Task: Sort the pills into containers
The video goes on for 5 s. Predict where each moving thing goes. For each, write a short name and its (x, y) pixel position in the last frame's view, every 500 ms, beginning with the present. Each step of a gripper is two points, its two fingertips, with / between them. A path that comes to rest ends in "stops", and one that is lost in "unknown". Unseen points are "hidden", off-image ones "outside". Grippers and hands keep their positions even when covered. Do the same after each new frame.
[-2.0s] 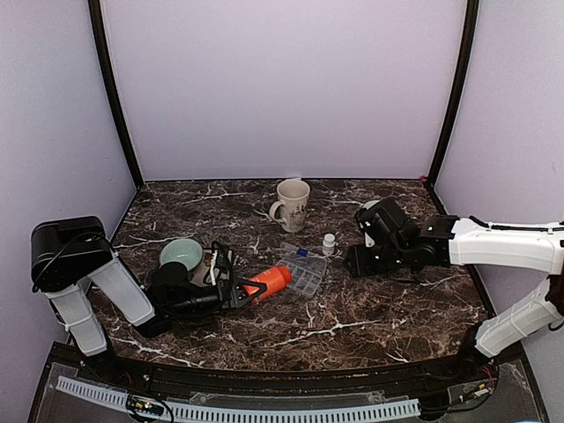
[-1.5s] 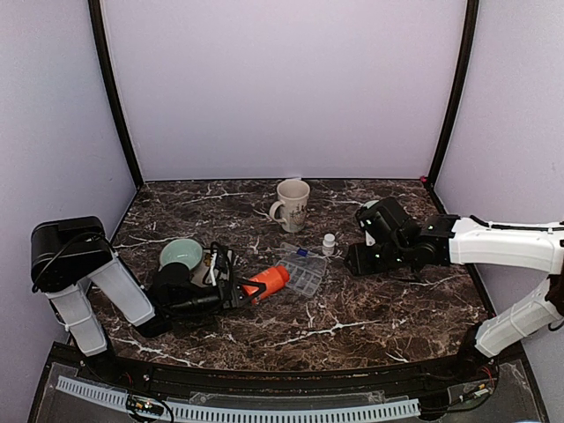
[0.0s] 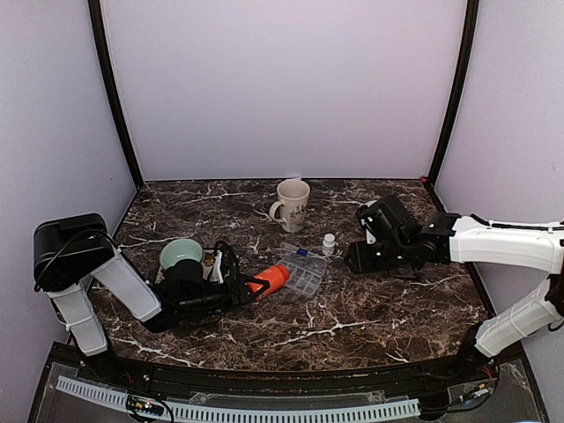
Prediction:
orange pill bottle: (267, 281) (269, 279) (268, 280) (269, 279) (272, 278) (272, 268) (276, 260) (280, 257) (281, 254) stops
grey bottle cap: hidden hidden hidden hidden hidden (351, 239) (345, 237) (334, 238) (323, 241) (316, 244) (314, 244)
robot's left gripper: (260, 289)/(268, 285) (261, 288)/(270, 283) (260, 289)/(270, 284) (260, 286)/(270, 281) (262, 286)/(269, 282) (270, 272)/(271, 270) (270, 266)/(267, 263) (275, 264)/(268, 259) (278, 264)/(270, 258) (280, 262)/(271, 254) (280, 261)/(272, 253)
robot's right gripper: (348, 259)/(365, 257) (347, 259)/(365, 257) (347, 260)/(365, 257) (347, 259)/(365, 257) (347, 257)/(364, 255) (347, 238)/(363, 235) (341, 238)/(353, 233) (327, 235)/(336, 229) (318, 239)/(324, 234) (312, 244)/(318, 239) (310, 244)/(317, 239)

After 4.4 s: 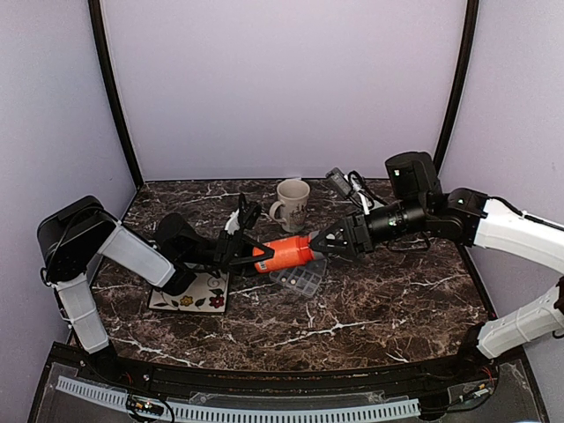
orange pill bottle: (282, 253) (282, 252) (282, 251) (281, 250) (281, 249) (280, 248) (280, 242) (282, 234) (283, 233) (282, 235) (281, 230)
grey bottle cap: (316, 244) (314, 244) (313, 243) (312, 243) (311, 243) (311, 241) (311, 236) (313, 229) (314, 230) (313, 233) (312, 227)
robot's left gripper: (280, 262)/(271, 255) (280, 262)/(271, 254) (281, 260)/(272, 252) (281, 260)/(272, 251) (281, 259)/(272, 250) (281, 257)/(271, 249) (282, 253)/(271, 244) (284, 241)/(274, 238) (285, 244)/(278, 243) (282, 241)/(277, 242) (281, 230)/(277, 234)
robot's right gripper: (312, 245)/(318, 240) (311, 244)/(317, 239) (309, 244)/(315, 239) (308, 244)/(314, 238) (308, 243)/(313, 238) (307, 243)/(311, 237) (306, 235)/(310, 232) (305, 224)/(311, 225) (307, 229)/(314, 234) (305, 226)/(311, 234) (304, 213)/(308, 226)

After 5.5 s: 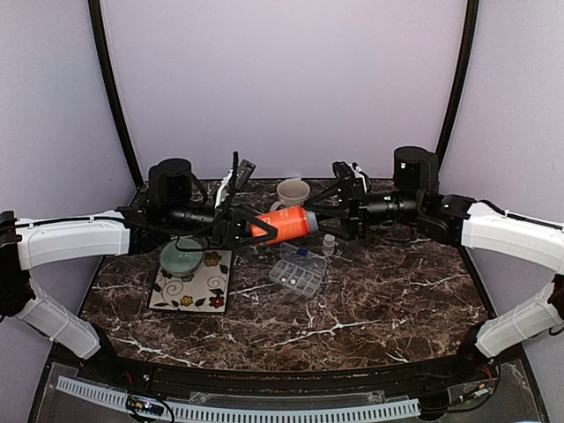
orange pill bottle: (279, 226) (275, 227) (272, 229) (270, 231) (263, 210) (252, 195) (262, 209) (270, 220) (269, 225) stops
grey bottle cap: (310, 220) (305, 223) (302, 223) (300, 224) (293, 199) (281, 182) (293, 200) (302, 214) (302, 221) stops
robot's left gripper: (278, 229)/(276, 234) (269, 228)/(273, 240) (264, 226)/(271, 243) (261, 228)/(268, 243) (255, 209)/(262, 221) (245, 195)/(250, 206) (261, 215)/(259, 220) (271, 228)/(262, 225) (271, 232)/(259, 227) stops
robot's right gripper: (302, 211)/(306, 226) (297, 212)/(302, 228) (294, 210)/(298, 228) (293, 212)/(298, 229) (292, 220)/(300, 239) (298, 235)/(311, 249) (323, 233)/(337, 227) (329, 239)/(339, 222) (316, 237)/(325, 218) (308, 237)/(315, 217) (301, 235)/(308, 216)

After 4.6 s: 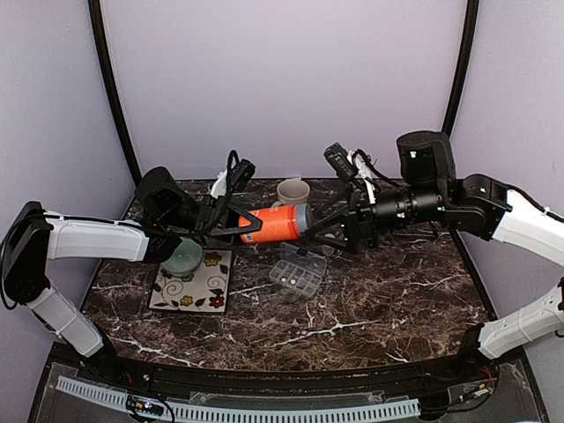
orange pill bottle: (269, 224) (271, 226) (270, 226) (270, 222) (269, 215) (273, 211) (269, 209) (269, 208) (263, 191) (272, 200) (282, 220)
grey bottle cap: (303, 220) (305, 222) (303, 224) (303, 220) (302, 212) (304, 203) (299, 199) (299, 196) (291, 174) (302, 188) (314, 214)
robot's left gripper: (272, 232)/(260, 226) (273, 234)/(261, 228) (273, 235)/(261, 228) (274, 227)/(263, 224) (273, 220)/(263, 224) (271, 215)/(272, 225) (262, 209)/(271, 224) (262, 207)/(272, 223) (258, 192)/(269, 206) (262, 194)/(263, 200) (280, 228)/(272, 225)
robot's right gripper: (306, 236)/(314, 216) (300, 235)/(307, 216) (298, 230)/(303, 217) (297, 223)/(303, 214) (293, 213)/(301, 214) (295, 197)/(300, 209) (289, 188)/(294, 203) (286, 190)/(294, 206) (291, 206)/(303, 219) (320, 221)/(333, 215) (328, 227)/(340, 211)

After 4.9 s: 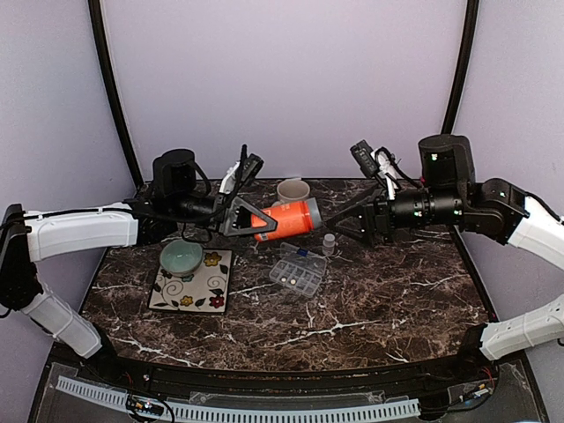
orange pill bottle: (282, 220) (279, 221) (278, 222) (276, 224) (276, 225) (274, 224) (270, 221) (269, 219) (268, 217) (268, 216) (271, 212)
grey bottle cap: (314, 213) (313, 215) (312, 218) (311, 219) (310, 221) (308, 220) (304, 216) (302, 213) (301, 211) (300, 209) (301, 204)
robot's left gripper: (279, 228)/(274, 226) (280, 230)/(269, 225) (280, 231)/(268, 226) (280, 234)/(269, 228) (279, 234)/(267, 229) (278, 233)/(268, 231) (275, 229)/(265, 230) (272, 217)/(268, 226) (264, 213)/(269, 231) (262, 211)/(272, 236) (261, 204)/(273, 231)
robot's right gripper: (328, 224)/(340, 210) (324, 240)/(332, 222) (316, 241)/(323, 222) (310, 234)/(315, 216) (306, 232)/(311, 218) (304, 232)/(310, 220) (299, 225)/(306, 221) (295, 208)/(302, 216) (291, 203)/(297, 216) (290, 203)/(296, 217) (290, 197)/(295, 211)

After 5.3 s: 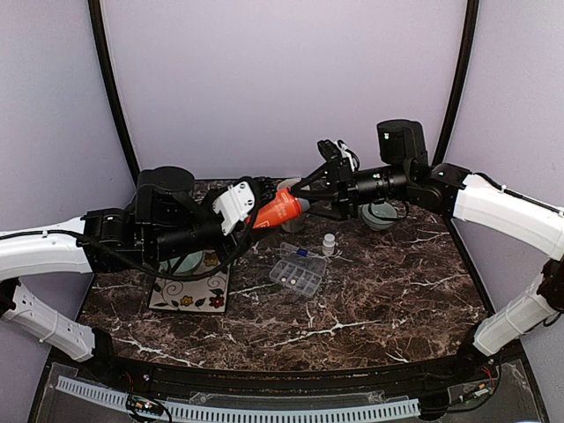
orange pill bottle: (272, 211) (273, 212) (280, 209) (284, 206) (283, 212) (280, 221) (278, 229) (276, 227) (272, 211) (270, 199) (272, 203)
grey bottle cap: (301, 201) (302, 202) (306, 197) (309, 193) (309, 199) (308, 208) (307, 216) (307, 214) (302, 195) (299, 184) (302, 190)
robot's left gripper: (262, 202)/(275, 229) (262, 204)/(276, 231) (267, 201)/(282, 227) (270, 198)/(287, 223) (269, 204)/(286, 229) (266, 212)/(282, 240) (266, 219)/(281, 248) (267, 221)/(281, 249) (260, 209)/(276, 235) (260, 191)/(274, 216) (261, 204)/(270, 221)
robot's right gripper: (291, 195)/(297, 209) (292, 196)/(298, 209) (295, 193)/(302, 206) (298, 189)/(306, 201) (299, 194)/(307, 205) (299, 204)/(307, 212) (299, 213)/(308, 221) (301, 215)/(311, 222) (302, 218)/(312, 224) (308, 222)/(317, 225) (320, 218)/(327, 214)

